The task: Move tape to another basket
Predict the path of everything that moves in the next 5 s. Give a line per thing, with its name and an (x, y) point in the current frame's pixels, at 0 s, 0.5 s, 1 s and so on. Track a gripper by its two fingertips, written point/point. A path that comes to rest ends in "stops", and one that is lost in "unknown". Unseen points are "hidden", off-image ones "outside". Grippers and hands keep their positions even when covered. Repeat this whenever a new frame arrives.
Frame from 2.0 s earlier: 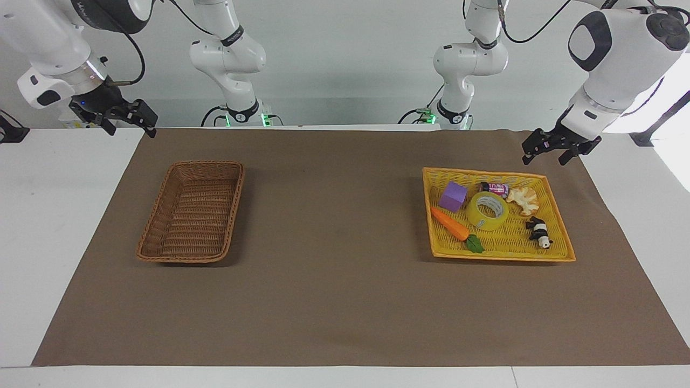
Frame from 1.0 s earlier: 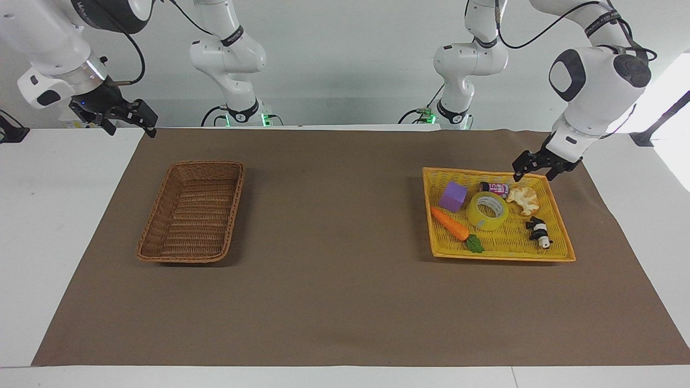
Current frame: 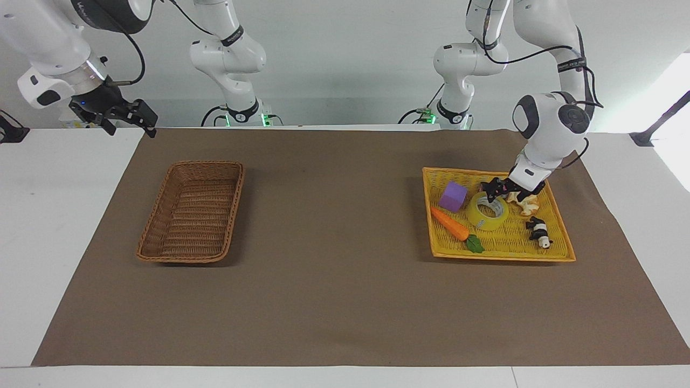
yellow tape roll: (487, 211) (487, 211) (487, 211) (489, 212) (476, 209) (439, 201) (394, 186) (364, 174) (360, 173) stops
robot's left gripper: (491, 201)/(518, 200) (494, 206)/(520, 203) (490, 210)/(514, 206) (497, 212)/(503, 212) (508, 213)/(514, 212) (479, 206)/(485, 204) (403, 186)/(409, 185) (371, 177)/(377, 177) stops
robot's right gripper: (115, 132)/(152, 135) (115, 132)/(152, 135) (115, 132)/(152, 135) (115, 132)/(152, 135) (115, 132)/(152, 135) (115, 132)/(152, 135) (115, 132)/(152, 135) (144, 136)/(178, 127) (195, 134)/(218, 115) (243, 144)/(259, 120) (289, 154)/(308, 131)

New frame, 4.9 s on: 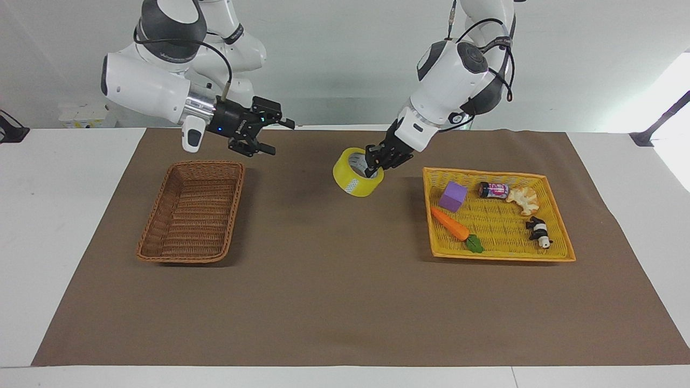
yellow tape roll: (358, 171) (358, 171) (358, 171) (358, 171) (354, 170) (354, 170) (354, 170) (354, 170) (350, 171) (299, 175) (240, 177)
robot's left gripper: (368, 175)/(374, 175) (368, 175)/(374, 175) (368, 175)/(374, 175) (368, 175)/(374, 175) (365, 173)/(371, 173) (365, 173)/(371, 173) (364, 173)/(371, 173) (364, 173)/(371, 172) (382, 153)/(409, 153) (512, 184)/(539, 176) (574, 180)/(603, 175)
robot's right gripper: (277, 151)/(295, 127) (313, 159)/(333, 137) (323, 172)/(342, 152) (327, 172)/(347, 154) (333, 174)/(353, 157) (333, 175)/(352, 158) (339, 173)/(351, 163) (339, 173)/(351, 163) (338, 174)/(350, 164) (293, 179)/(302, 168) (226, 179)/(234, 169)

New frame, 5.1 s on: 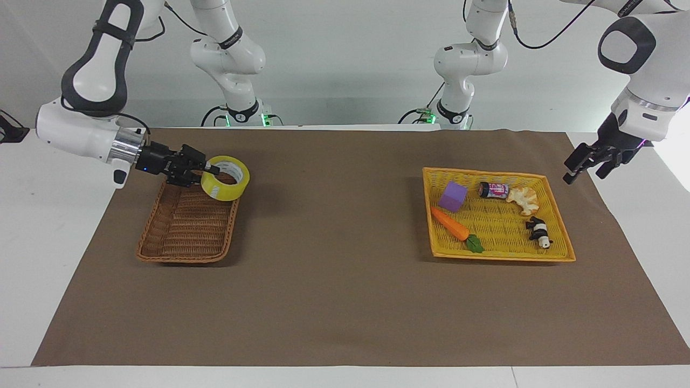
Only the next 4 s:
yellow tape roll: (224, 178) (211, 194) (206, 196) (203, 198) (201, 200) stops
robot's left gripper: (569, 181)/(600, 176) (567, 180)/(598, 175) (563, 175)/(594, 170) (535, 167)/(567, 164) (538, 164)/(571, 161) stops
robot's right gripper: (213, 182)/(220, 172) (200, 198)/(206, 190) (195, 200)/(202, 192) (191, 202)/(199, 194) (181, 204)/(196, 190) (151, 201)/(175, 183) (143, 169)/(177, 156) (126, 127)/(163, 126) (125, 135)/(163, 135)

